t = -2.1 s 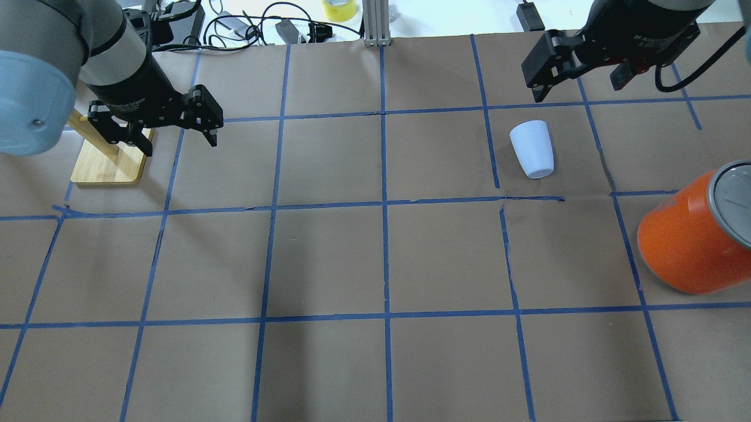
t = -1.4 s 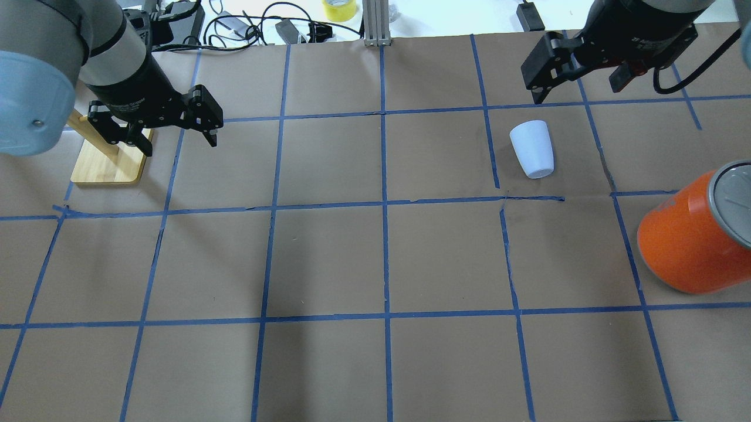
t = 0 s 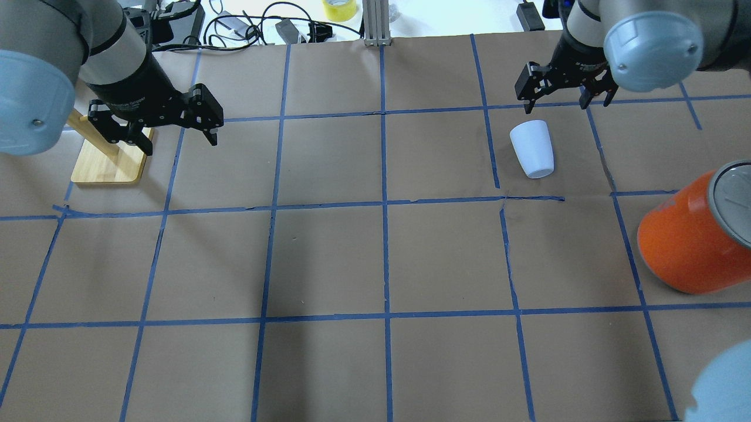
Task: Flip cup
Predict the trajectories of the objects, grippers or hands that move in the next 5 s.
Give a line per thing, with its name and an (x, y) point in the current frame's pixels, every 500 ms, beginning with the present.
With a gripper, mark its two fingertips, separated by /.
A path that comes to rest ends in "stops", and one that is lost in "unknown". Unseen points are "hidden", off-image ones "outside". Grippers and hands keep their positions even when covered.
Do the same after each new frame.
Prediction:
pale blue cup: (533, 149) (533, 149) (533, 149) (533, 149) (533, 149) (533, 149) (533, 149) (533, 149) (520, 145) (505, 141) (452, 150)
robot's left gripper: (153, 151)/(213, 141) (153, 151)/(212, 142) (153, 151)/(212, 142) (153, 151)/(212, 141) (155, 149)/(214, 140) (154, 147)/(213, 138) (153, 148)/(212, 138) (152, 149)/(211, 138) (150, 151)/(209, 141) (147, 151)/(207, 141) (138, 151)/(198, 141)
robot's right gripper: (529, 110)/(579, 107) (517, 118)/(561, 114) (513, 125)/(555, 121) (520, 130)/(561, 127) (515, 136)/(555, 132) (514, 137)/(553, 132) (512, 141)/(550, 134) (512, 144)/(548, 137) (520, 142)/(537, 138) (507, 132)/(521, 128) (428, 145)/(441, 138)

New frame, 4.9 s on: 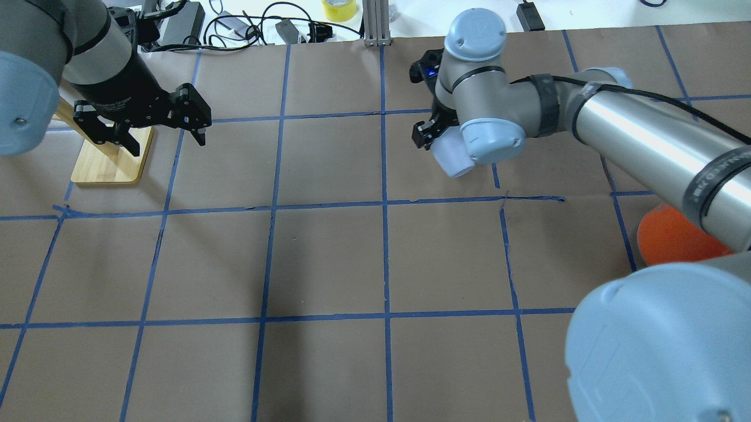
pale blue cup: (452, 150) hidden hidden hidden hidden hidden (354, 191) stops
robot's left gripper: (141, 151)/(201, 141) (111, 149)/(171, 140) (108, 150)/(168, 141) (107, 150)/(168, 142) (108, 153)/(169, 144) (107, 154)/(168, 145) (109, 154)/(170, 145) (123, 157)/(181, 147) (183, 156)/(231, 143) (245, 165)/(285, 151) (289, 176)/(324, 163)
robot's right gripper: (438, 142)/(451, 135) (364, 183)/(374, 172) (345, 197)/(349, 183) (342, 197)/(343, 183) (342, 202)/(342, 188) (343, 204)/(343, 182) (341, 207)/(343, 168) (354, 185)/(360, 145) (409, 140)/(432, 102) (450, 123)/(498, 99) (498, 108)/(560, 102)

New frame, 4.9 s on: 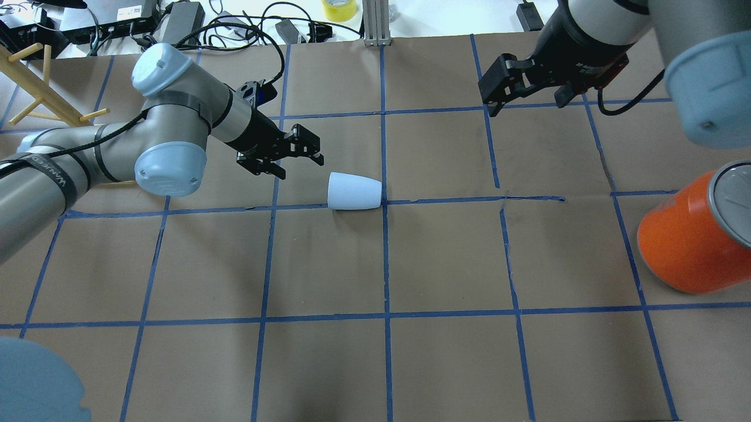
pale blue cup: (354, 191) (354, 191) (354, 191) (350, 191) (333, 184) (277, 140) (224, 113) (208, 123) (211, 140) stops
robot's left gripper: (285, 175)/(320, 161) (314, 183)/(348, 170) (331, 186)/(362, 171) (345, 184)/(358, 177) (337, 172)/(346, 168) (290, 126)/(292, 126) (235, 96)/(238, 97) (219, 111)/(222, 111) (222, 127)/(224, 127) (223, 131)/(227, 131) (214, 129)/(232, 128)
robot's right gripper: (493, 109)/(554, 102) (521, 103)/(586, 99) (529, 111)/(594, 106) (531, 115)/(595, 110) (532, 114)/(596, 109) (532, 110)/(597, 104) (533, 93)/(599, 88) (533, 73)/(598, 68) stops

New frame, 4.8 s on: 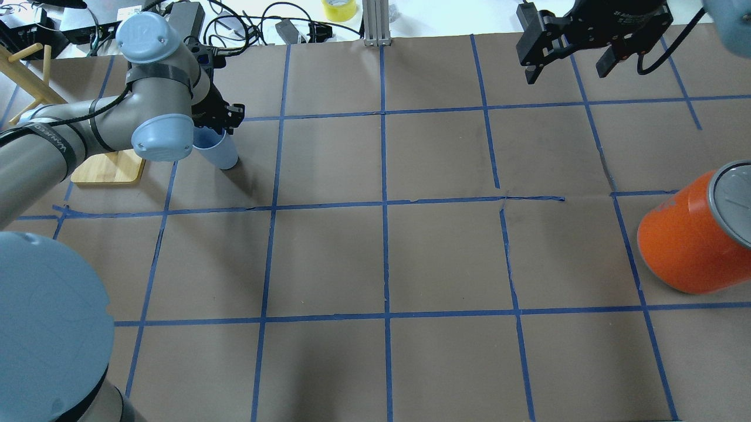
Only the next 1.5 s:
robot's left gripper: (220, 130)/(229, 130) (195, 123)/(233, 123) (146, 119)/(201, 117) (122, 135)/(184, 132)

